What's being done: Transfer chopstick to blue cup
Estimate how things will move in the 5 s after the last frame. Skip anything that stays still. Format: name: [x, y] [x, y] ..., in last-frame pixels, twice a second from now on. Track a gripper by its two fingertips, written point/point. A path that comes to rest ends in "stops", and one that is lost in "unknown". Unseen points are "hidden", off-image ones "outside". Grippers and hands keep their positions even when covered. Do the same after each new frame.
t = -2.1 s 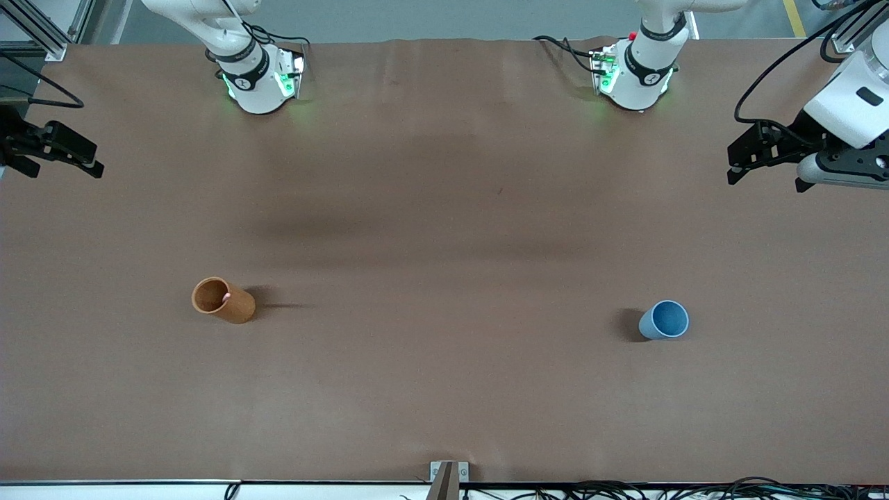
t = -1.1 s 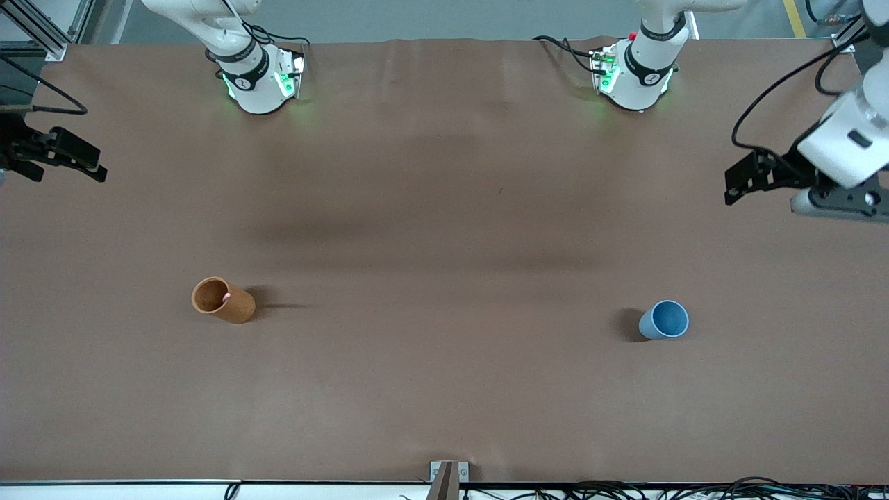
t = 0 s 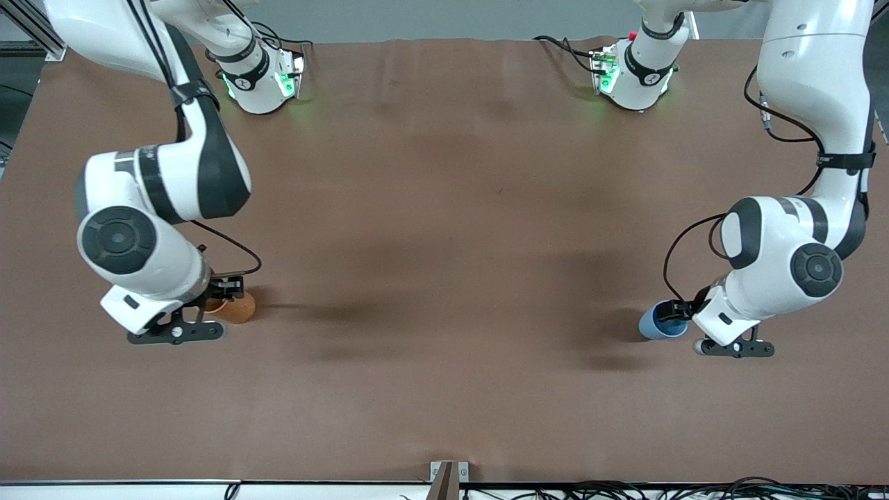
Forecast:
blue cup: [664, 321] [664, 321] [664, 321] [653, 317] [583, 292] [495, 261] [471, 258] stops
pink chopstick: [226, 297] hidden hidden hidden hidden hidden hidden hidden [166, 250] [161, 243] [236, 239]
brown wooden cup: [224, 300] [224, 300] [224, 300] [223, 300] [220, 300] [216, 300] [209, 301] stops
robot's left gripper: [662, 319]/[703, 320] [661, 315]/[700, 316] [664, 316]/[683, 317] [678, 322]/[680, 322] [590, 292]/[592, 291] [506, 256]/[508, 255] [479, 253]/[481, 252] [483, 258]/[485, 257] [479, 260]/[486, 258] [485, 277]/[520, 265] [591, 258]/[640, 255]
robot's right gripper: [191, 298]/[229, 297] [204, 307]/[232, 306] [224, 299]/[246, 299] [214, 298]/[237, 299] [215, 297]/[230, 298] [215, 296]/[222, 296] [202, 298]/[206, 298] [163, 268]/[168, 268] [118, 231]/[123, 231] [117, 226]/[122, 226] [174, 225]/[179, 225]

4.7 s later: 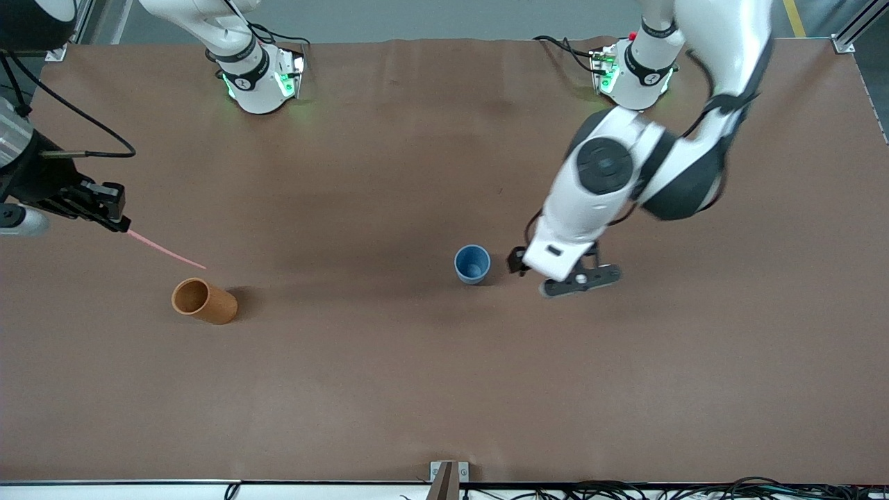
pink chopstick: [163, 247] [294, 233] [400, 230] [454, 235] [467, 235] stops
robot's left gripper: [521, 272]/[565, 262] [644, 246]/[697, 249] [702, 191]/[763, 196] [712, 178]/[773, 186] [711, 181]/[772, 188] [719, 182]/[780, 189] stops
robot's right gripper: [120, 227]/[125, 227] [243, 214]/[248, 214] [401, 202]/[405, 201] [450, 214]/[454, 213] [460, 209]/[464, 208] [458, 212]/[468, 210] [447, 221]/[462, 218] [329, 220]/[379, 221] [167, 203]/[224, 213] [34, 190]/[91, 196] [29, 158]/[88, 162]

